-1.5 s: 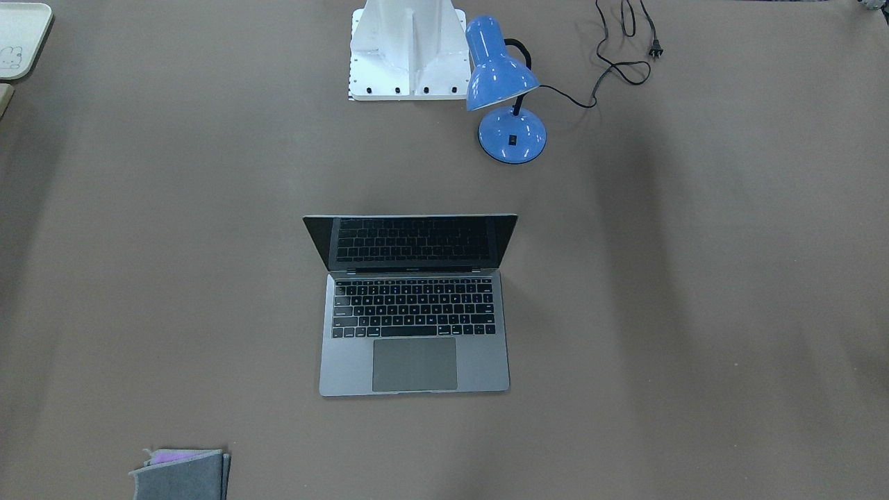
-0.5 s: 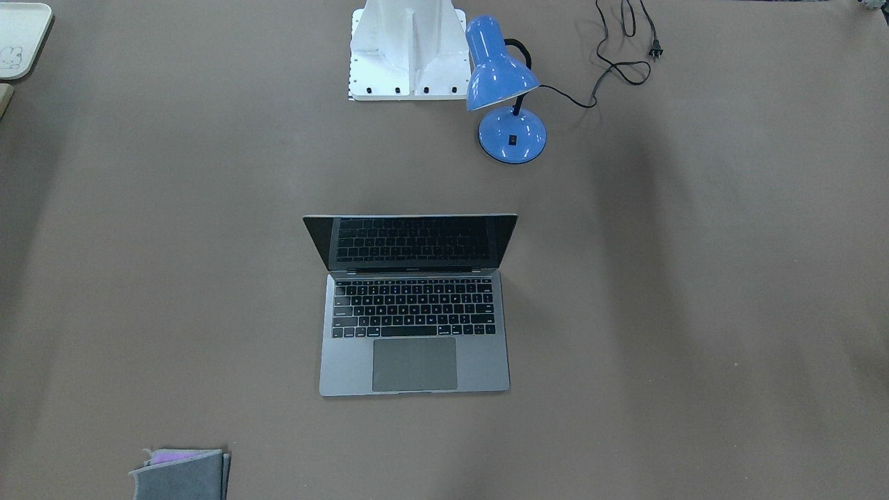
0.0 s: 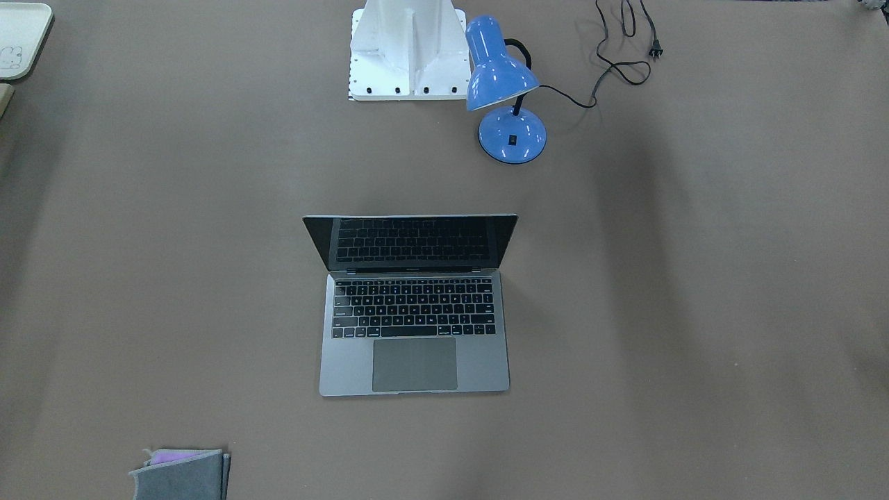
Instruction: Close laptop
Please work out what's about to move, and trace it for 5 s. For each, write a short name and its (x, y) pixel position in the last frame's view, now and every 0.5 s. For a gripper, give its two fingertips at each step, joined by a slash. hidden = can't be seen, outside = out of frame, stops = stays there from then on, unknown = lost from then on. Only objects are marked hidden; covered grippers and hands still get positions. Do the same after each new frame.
robot's left gripper: outside outside outside outside (852, 274)/(810, 253) (736, 232)/(736, 232) (646, 189)/(645, 189) (567, 178)/(567, 177) (507, 170)/(507, 170) (467, 154)/(467, 154) (467, 172)/(467, 172)
robot's right gripper: outside outside outside outside outside (84, 195)/(84, 195) (169, 164)/(169, 164) (255, 144)/(255, 144) (293, 146)/(293, 146) (296, 150)/(296, 150) (305, 163)/(305, 163)

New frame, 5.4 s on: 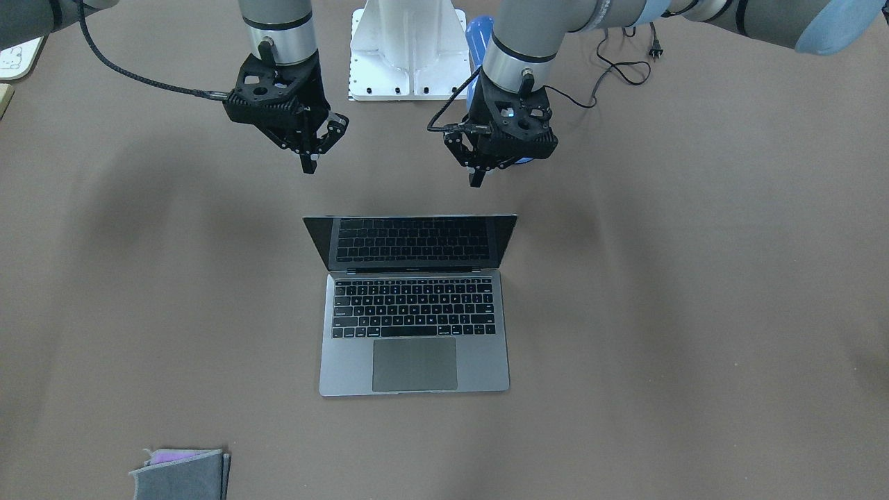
grey laptop: (413, 304) (413, 308) (413, 312) (413, 317) (413, 324) (414, 330) stops
robot's left gripper: (474, 185)/(474, 185) (479, 205)/(478, 205) (485, 214)/(485, 214) (489, 234)/(489, 234) (495, 288)/(494, 288) (502, 330)/(502, 330) (507, 357)/(507, 357) (515, 374)/(515, 374) (510, 380)/(510, 380) (504, 382)/(504, 382) (502, 380)/(502, 380)
robot's right gripper: (312, 171)/(312, 171) (317, 199)/(317, 199) (327, 218)/(327, 218) (330, 248)/(330, 248) (332, 277)/(332, 277) (335, 308)/(335, 308) (344, 350)/(344, 350) (344, 376)/(344, 376) (341, 383)/(341, 383) stops

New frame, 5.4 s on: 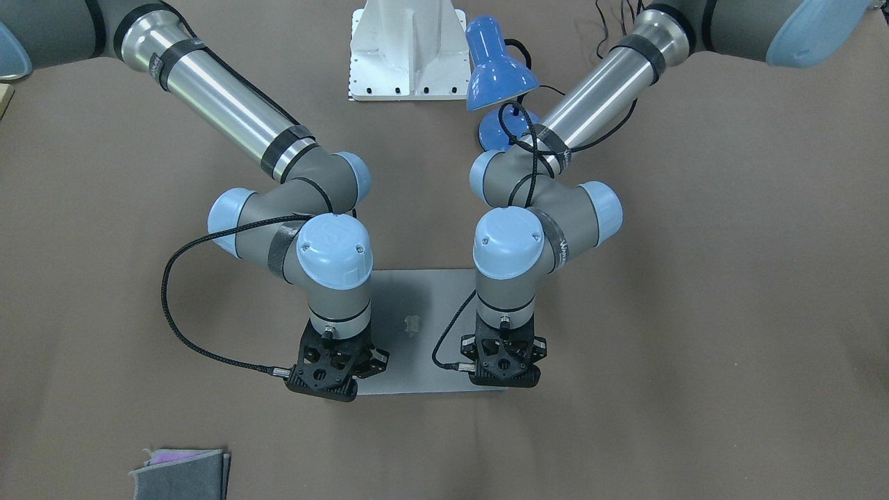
robot's left gripper: (501, 379)/(501, 379) (496, 378)/(496, 378) (480, 363)/(472, 362) (531, 293)/(469, 284) (663, 226)/(591, 211) (868, 206)/(787, 187) outside outside outside stops
robot's right gripper: (348, 382)/(348, 382) (352, 383)/(352, 383) (339, 370)/(338, 370) (274, 299)/(236, 298) (143, 217)/(70, 220) outside outside outside outside outside outside

